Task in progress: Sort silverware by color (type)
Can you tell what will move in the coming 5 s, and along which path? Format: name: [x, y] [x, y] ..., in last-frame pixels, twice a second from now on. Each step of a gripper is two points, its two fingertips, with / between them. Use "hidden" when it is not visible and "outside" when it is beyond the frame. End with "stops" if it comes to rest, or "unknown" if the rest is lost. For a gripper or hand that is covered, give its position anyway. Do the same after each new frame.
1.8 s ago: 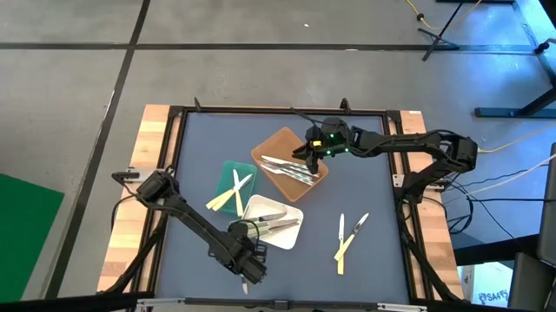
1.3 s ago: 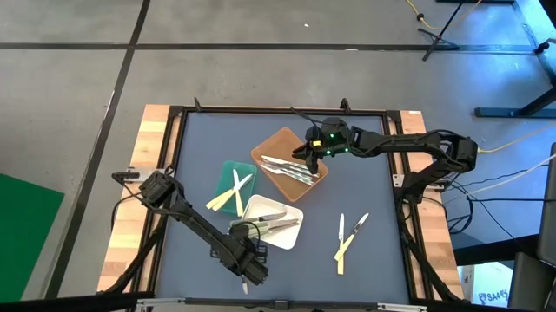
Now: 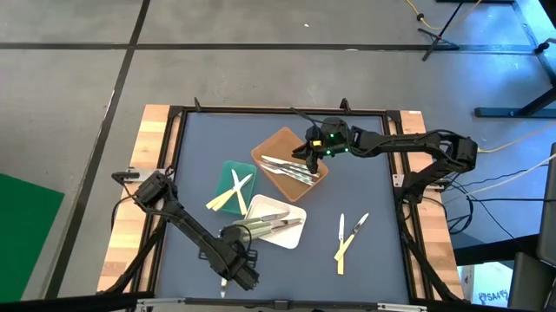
yellow-handled knife: [228, 266] [229, 240] [229, 214] [234, 192] [248, 187] [250, 196] [244, 187] [242, 182] stops
robot's left gripper: [229, 251]/[231, 251] [215, 250]/[218, 250] [221, 226]/[223, 227] [239, 180]/[240, 182] [260, 190]/[259, 192] [255, 206]/[252, 207] [253, 200]/[250, 201] [250, 199]/[247, 200] [250, 192]/[248, 193] [248, 189]/[246, 190] [252, 187]/[247, 191]

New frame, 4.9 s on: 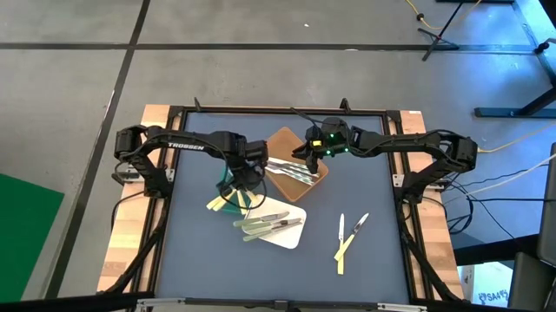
robot's left gripper: [251, 188]/[246, 191] [253, 187]/[248, 191] [253, 187]/[248, 191] [254, 187]/[249, 191] [260, 181]/[254, 186] [254, 164]/[250, 172] [249, 161]/[248, 169] [258, 167]/[257, 176] [258, 174]/[256, 183] stops
robot's right gripper: [292, 155]/[293, 152] [292, 155]/[293, 152] [292, 155]/[293, 152] [292, 155]/[293, 153] [292, 158]/[292, 156] [287, 158]/[287, 155] [306, 180]/[305, 176] [328, 220]/[326, 216] [347, 239]/[345, 235] [352, 248]/[349, 244] [351, 246]/[349, 243]

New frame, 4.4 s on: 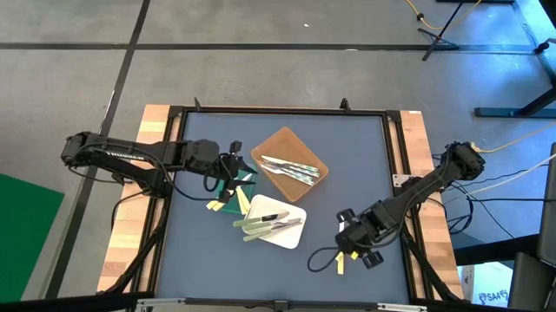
yellow-handled knife: [352, 237] [352, 237] [352, 237] [352, 237] [352, 237] [352, 237] [351, 237] [350, 236] [347, 235] [340, 234] [321, 226]
robot's right gripper: [351, 249]/[349, 245] [351, 246]/[349, 243] [349, 244]/[347, 241] [349, 243]/[346, 239] [353, 244]/[347, 235] [351, 243]/[347, 236] [350, 242]/[347, 238] [350, 242]/[347, 238] [349, 242]/[348, 240] [346, 242]/[345, 242] [322, 231]/[321, 230]

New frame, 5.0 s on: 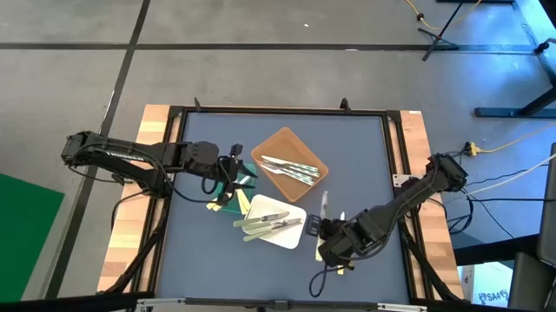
yellow-handled knife: [321, 226] [304, 213] [287, 199] [280, 187] [283, 182] [282, 184] [281, 186] [281, 187] [276, 184] stops
robot's left gripper: [258, 178]/[256, 187] [255, 182]/[254, 189] [253, 178]/[253, 185] [260, 193]/[263, 195] [274, 198]/[277, 199] [275, 206]/[279, 208] [278, 206]/[281, 208] [275, 212]/[277, 214] [271, 198]/[274, 200] [270, 198]/[273, 200] [268, 190]/[270, 193]
robot's right gripper: [322, 231]/[321, 230] [290, 221]/[289, 221] [276, 214]/[275, 214] [279, 190]/[278, 190] [288, 185]/[287, 185] [293, 190]/[292, 190] [282, 192]/[281, 192] [281, 193]/[280, 192] [274, 188]/[273, 187] stops

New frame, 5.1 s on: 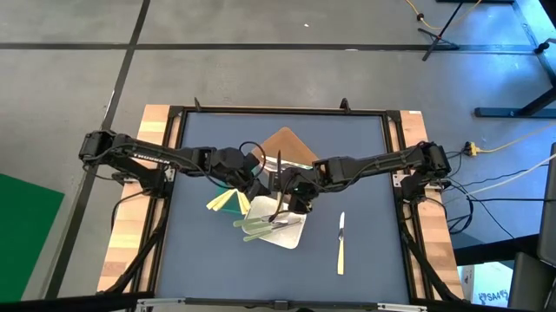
yellow-handled knife: [279, 182] [281, 183] [273, 179] [275, 178] [281, 169] [280, 169] [280, 169] [280, 169] stops
robot's right gripper: [279, 188]/[278, 188] [280, 187]/[279, 187] [272, 185]/[271, 185] [273, 182]/[272, 181] [278, 174]/[277, 173] [282, 172]/[281, 172] [277, 172]/[276, 171] [277, 171]/[276, 171] [276, 175]/[275, 174] stops

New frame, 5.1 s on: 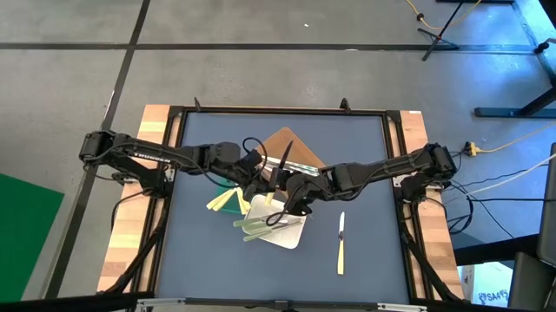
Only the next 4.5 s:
yellow-handled knife: [279, 173] [281, 173] [281, 172] [280, 161] [260, 175] [241, 188] [226, 197] [229, 191] [232, 187] [235, 186]
robot's left gripper: [275, 190]/[275, 191] [275, 190]/[276, 191] [276, 188]/[276, 189] [276, 177]/[277, 179] [266, 179]/[267, 180] [230, 208]/[232, 208] [223, 211]/[224, 211] [225, 206]/[227, 206] [226, 197]/[229, 198] [225, 196]/[231, 197]
robot's right gripper: [275, 176]/[274, 176] [276, 176]/[272, 175] [278, 176]/[271, 174] [280, 174]/[274, 172] [299, 174]/[293, 170] [302, 183]/[296, 178] [299, 196]/[292, 191] [298, 196]/[292, 191] [299, 196]/[293, 191] [305, 189]/[299, 183]

